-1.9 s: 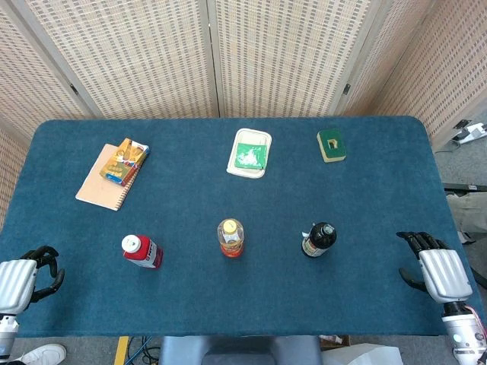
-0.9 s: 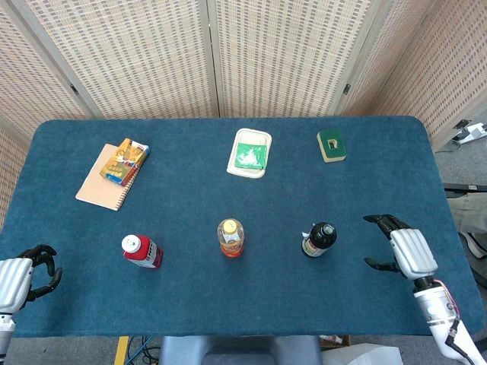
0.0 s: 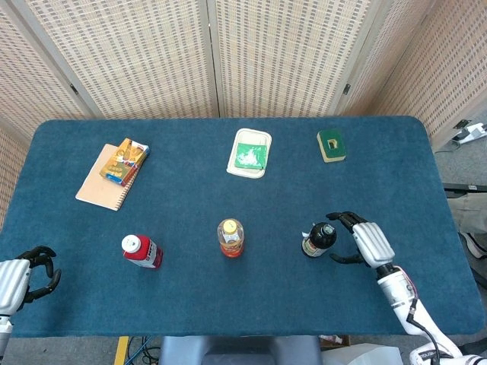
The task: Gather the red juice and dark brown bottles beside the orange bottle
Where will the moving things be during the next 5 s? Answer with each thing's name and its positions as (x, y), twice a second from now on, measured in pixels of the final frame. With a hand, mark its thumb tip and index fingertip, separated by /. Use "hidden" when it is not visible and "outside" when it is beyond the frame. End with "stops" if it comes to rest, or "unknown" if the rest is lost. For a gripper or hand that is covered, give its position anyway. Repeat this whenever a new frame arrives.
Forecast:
dark brown bottle: (319, 240) (319, 240) (313, 235) (294, 232) (275, 234) (270, 237) stops
left robot hand: (60, 270)/(56, 255) (60, 270)/(56, 255) (57, 269)/(54, 254) (54, 269)/(50, 254) (52, 268)/(48, 253) (52, 268)/(47, 253) (52, 268)/(48, 254) (54, 269)/(49, 254) (58, 270)/(54, 255) (71, 271)/(69, 253) (104, 276)/(95, 226)
right robot hand: (330, 255)/(326, 216) (319, 254)/(317, 215) (311, 249)/(310, 216) (293, 245)/(291, 215) (273, 247)/(270, 217) (270, 251)/(265, 220) (269, 252)/(262, 216) (271, 253)/(264, 206) (288, 256)/(279, 203) (323, 263)/(312, 208) (351, 276)/(345, 220)

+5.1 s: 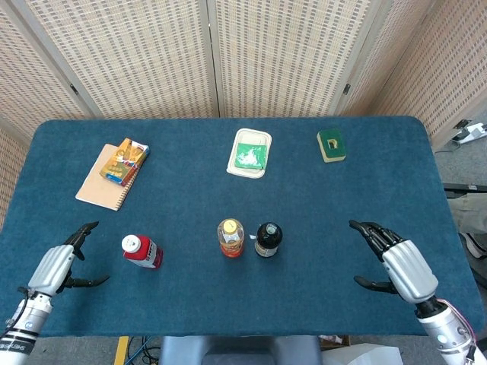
red juice bottle with white cap: (142, 252) (142, 252) (142, 252) (143, 252) (143, 254) (148, 251) (163, 245) (176, 240) (186, 240) (191, 241) (194, 242)
left robot hand: (109, 277)/(98, 222) (129, 271)/(120, 219) (141, 269)/(134, 221) (149, 266)/(146, 228) (152, 264)/(149, 238) (158, 260)/(153, 235) (173, 254)/(169, 229) (186, 250)/(183, 224) (197, 250)/(193, 223) (202, 253)/(199, 225) (205, 253)/(202, 224)
right robot hand: (354, 278)/(349, 221) (365, 283)/(364, 225) (368, 283)/(369, 225) (369, 283)/(370, 224) (369, 282)/(370, 223) (370, 281)/(371, 223) (370, 282)/(372, 223) (371, 283)/(373, 223) (372, 282)/(375, 223) stops

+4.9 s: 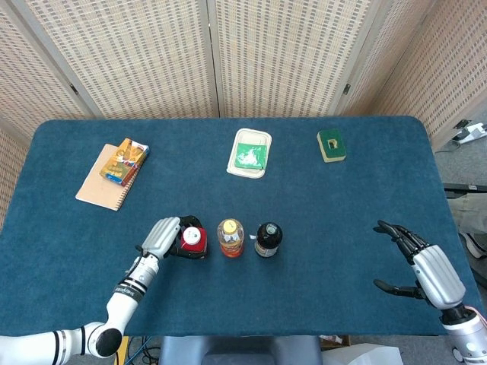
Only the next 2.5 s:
left robot hand: (205, 253)/(202, 226) (204, 253)/(201, 213) (200, 252)/(196, 203) (187, 253)/(182, 202) (159, 257)/(156, 205) (136, 260)/(133, 208)

